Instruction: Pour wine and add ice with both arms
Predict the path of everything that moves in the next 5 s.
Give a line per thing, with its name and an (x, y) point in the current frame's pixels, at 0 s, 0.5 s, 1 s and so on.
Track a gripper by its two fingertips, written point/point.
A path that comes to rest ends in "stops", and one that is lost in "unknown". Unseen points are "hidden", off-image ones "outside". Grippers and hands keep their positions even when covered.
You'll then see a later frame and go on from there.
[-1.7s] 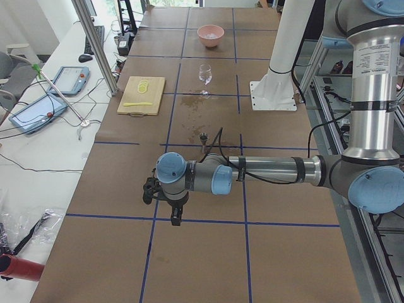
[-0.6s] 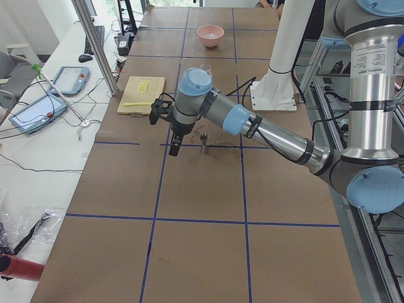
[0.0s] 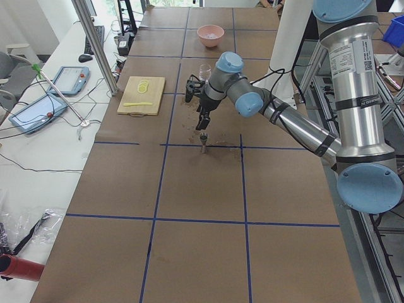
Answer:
robot's left gripper: (197, 130)/(198, 113) (210, 130)/(208, 115) (223, 136)/(219, 122) (225, 140)/(220, 128) (219, 145)/(215, 133) (216, 150)/(212, 137) (210, 149)/(206, 137) (206, 147)/(203, 135) (202, 147)/(199, 136) (201, 149)/(198, 138) (200, 149)/(198, 139)
robot's right gripper: (194, 5)/(194, 1) (194, 6)/(195, 1) (194, 6)/(194, 1) (193, 5)/(194, 1) (193, 4)/(193, 0) (194, 5)/(195, 1) (196, 9)/(199, 5) (197, 11)/(200, 8) (198, 14)/(201, 10) stops

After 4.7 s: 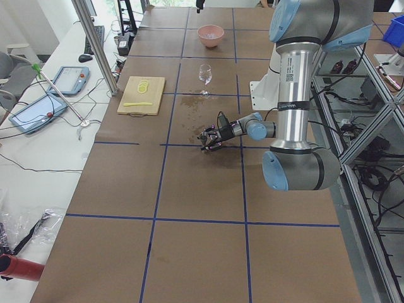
steel jigger: (204, 143) (204, 143) (204, 143) (204, 141) (202, 133) (199, 118) (194, 99) (191, 88) (188, 81) (188, 76) (190, 73)
robot's left gripper: (201, 149)/(198, 139) (200, 149)/(198, 140) (200, 149)/(198, 141) (199, 148)/(198, 145) (198, 138)/(197, 135) (193, 126)/(193, 123) (189, 101)/(188, 98) (183, 91)/(183, 88) (181, 87)/(181, 85) (182, 78)/(183, 76) (184, 76)/(185, 75)

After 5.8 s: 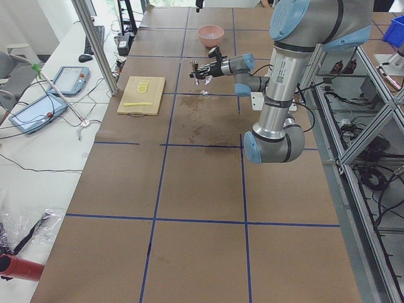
steel jigger: (196, 73) (197, 71) (198, 69) (201, 68) (201, 66) (201, 64) (201, 64) (201, 64) stops
robot's left gripper: (190, 76)/(191, 75) (191, 74)/(192, 72) (191, 71)/(193, 70) (195, 71)/(197, 71) (196, 67)/(197, 69) (195, 66)/(197, 67) (195, 66)/(196, 68) (195, 64)/(196, 67) (196, 64)/(197, 67) stops

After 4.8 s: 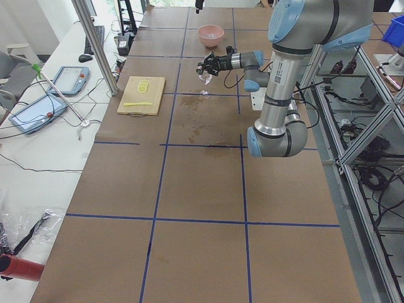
steel jigger: (204, 65) (205, 62) (205, 65) (204, 66) (203, 66) (202, 71) (201, 78) (201, 82) (201, 84) stops
robot's left gripper: (198, 65)/(199, 68) (198, 61)/(199, 64) (198, 66)/(199, 67) (197, 66)/(199, 66) (196, 66)/(198, 65) (195, 73)/(196, 71) (195, 82)/(195, 80) (195, 85)/(195, 83) stops
robot's right gripper: (197, 15)/(200, 11) (197, 16)/(200, 12) (198, 18)/(200, 14) (201, 24)/(203, 18) (206, 30)/(207, 23) (208, 34)/(210, 27) (209, 36)/(210, 29) (210, 38)/(211, 31) (211, 39)/(211, 34) stops

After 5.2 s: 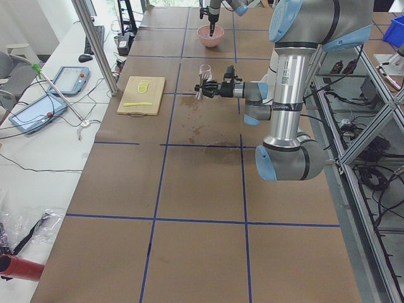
steel jigger: (201, 87) (201, 99) (202, 112) (203, 125) (203, 133) (205, 137) (207, 139) (208, 140) stops
robot's left gripper: (195, 89)/(196, 87) (195, 99)/(195, 97) (195, 113)/(196, 110) (196, 128)/(197, 125) (197, 137)/(198, 134) (199, 142)/(199, 139) (202, 142)/(202, 139) (203, 142)/(204, 139) stops
robot's right gripper: (211, 37)/(211, 36) (210, 34)/(210, 33) (209, 31)/(209, 30) (209, 29)/(209, 27) stops

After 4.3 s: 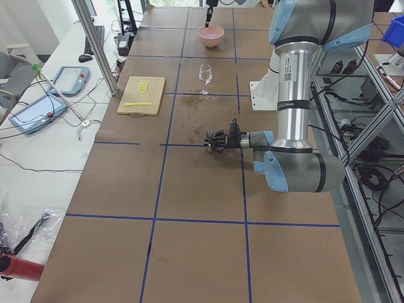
robot's left gripper: (204, 144)/(205, 141) (204, 145)/(205, 142) (204, 145)/(205, 142) (204, 146)/(205, 141) (206, 150)/(208, 137) (207, 150)/(210, 137) (208, 150)/(211, 137) (210, 149)/(214, 136) (217, 149)/(221, 136) (227, 152)/(231, 139) (234, 150)/(238, 137)

